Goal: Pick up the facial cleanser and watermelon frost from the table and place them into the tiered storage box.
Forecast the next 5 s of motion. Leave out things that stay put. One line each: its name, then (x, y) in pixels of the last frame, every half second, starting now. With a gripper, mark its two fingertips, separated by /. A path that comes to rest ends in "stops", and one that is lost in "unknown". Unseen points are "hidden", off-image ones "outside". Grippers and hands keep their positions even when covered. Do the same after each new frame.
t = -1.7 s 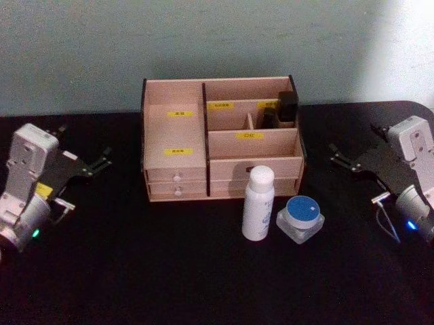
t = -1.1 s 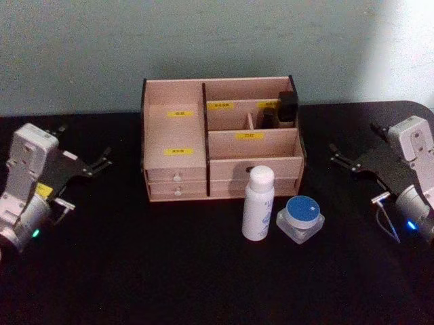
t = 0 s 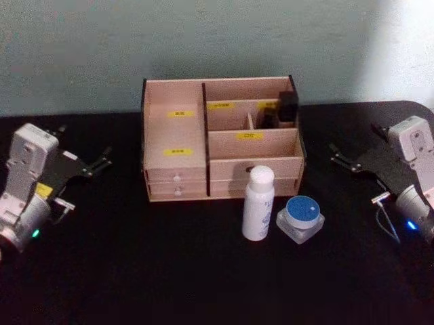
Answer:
robot's right gripper: (334, 146)/(373, 124) (334, 145)/(374, 124) (337, 144)/(377, 122) (340, 154)/(378, 130) (337, 171)/(373, 146) (330, 189)/(364, 161) (318, 198)/(349, 167) (296, 212)/(322, 175) (278, 217)/(299, 178) (265, 217)/(284, 178) (257, 215)/(275, 177)

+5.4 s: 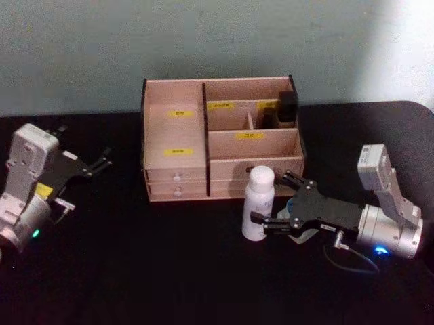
white spray bottle: (258, 204) (258, 204) (258, 204) (258, 204) (259, 203) (259, 202) (259, 202) (259, 199) (260, 183) (258, 156) (256, 128)
robot's right gripper: (252, 213)/(269, 175) (248, 210)/(265, 173) (246, 208)/(262, 172) (246, 208)/(262, 172) (246, 207)/(262, 173) (249, 200)/(258, 179) (249, 200)/(258, 179) (249, 198)/(258, 176) (252, 180)/(261, 158) (251, 149)/(261, 127) (249, 122)/(260, 100)

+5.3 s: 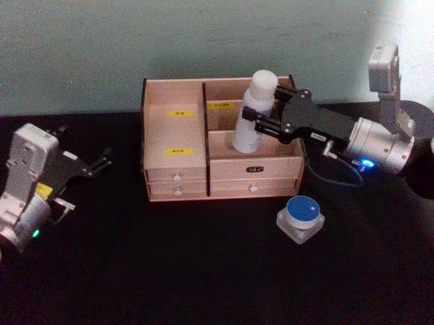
white spray bottle: (255, 112) (250, 91) (245, 83) (241, 84) (237, 84) (233, 85) (231, 89) (229, 94) (227, 99) (226, 103) (225, 106)
robot's right gripper: (246, 108)/(258, 87) (241, 86)/(254, 67) (236, 78)/(249, 60) (231, 76)/(244, 58) (227, 77)/(240, 60) (223, 79)/(236, 62) (221, 84)/(233, 66) (218, 87)/(231, 70) (217, 93)/(229, 76) (216, 98)/(228, 81) (215, 102)/(228, 85)

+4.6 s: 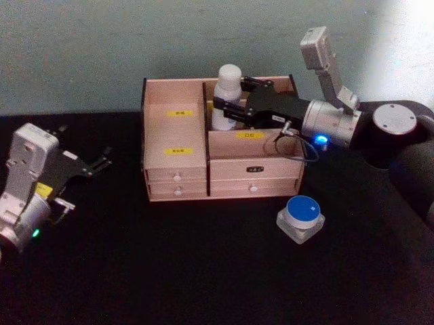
white spray bottle: (226, 104) (224, 106) (224, 108) (224, 108) (224, 109) (223, 111) stops
robot's right gripper: (216, 99)/(228, 82) (215, 102)/(227, 86) (215, 104)/(227, 88) (215, 104)/(227, 88) (212, 108)/(230, 84) (212, 110)/(232, 82) (217, 105)/(238, 77) (227, 100)/(251, 71) (244, 123)/(266, 90) (262, 148)/(283, 113) (274, 169)/(295, 133)

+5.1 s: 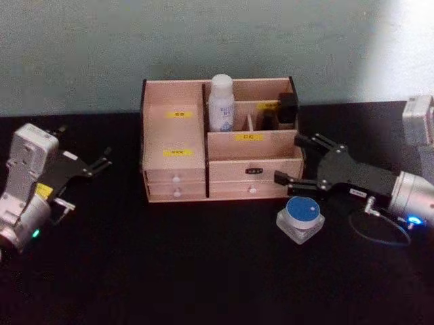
robot's right gripper: (277, 172)/(297, 138) (293, 194)/(314, 161) (301, 207)/(322, 176) (300, 212)/(320, 182) (296, 215)/(316, 186) (295, 219)/(315, 189) (295, 221)/(315, 192) (295, 223)/(314, 195) (294, 223)/(314, 195) (295, 223)/(314, 195) (296, 220)/(312, 197)

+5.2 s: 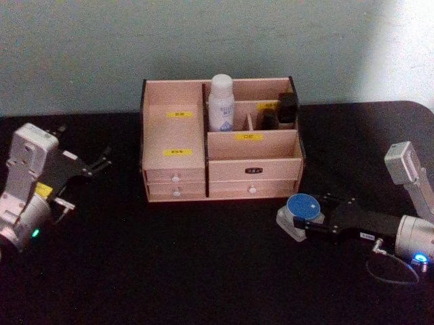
clear cream jar with blue lid: (300, 217) (300, 217) (300, 217) (295, 216) (287, 212) (279, 208) (261, 198) (241, 187) (223, 176) (208, 165) (199, 161)
robot's right gripper: (297, 218)/(311, 198) (297, 219)/(311, 198) (296, 219)/(310, 198) (293, 218)/(307, 196) (290, 215)/(302, 192) (279, 212)/(289, 186) (262, 204)/(271, 176) (238, 191)/(246, 163) (221, 180)/(230, 153) (205, 168)/(214, 141) (192, 161)/(202, 135)

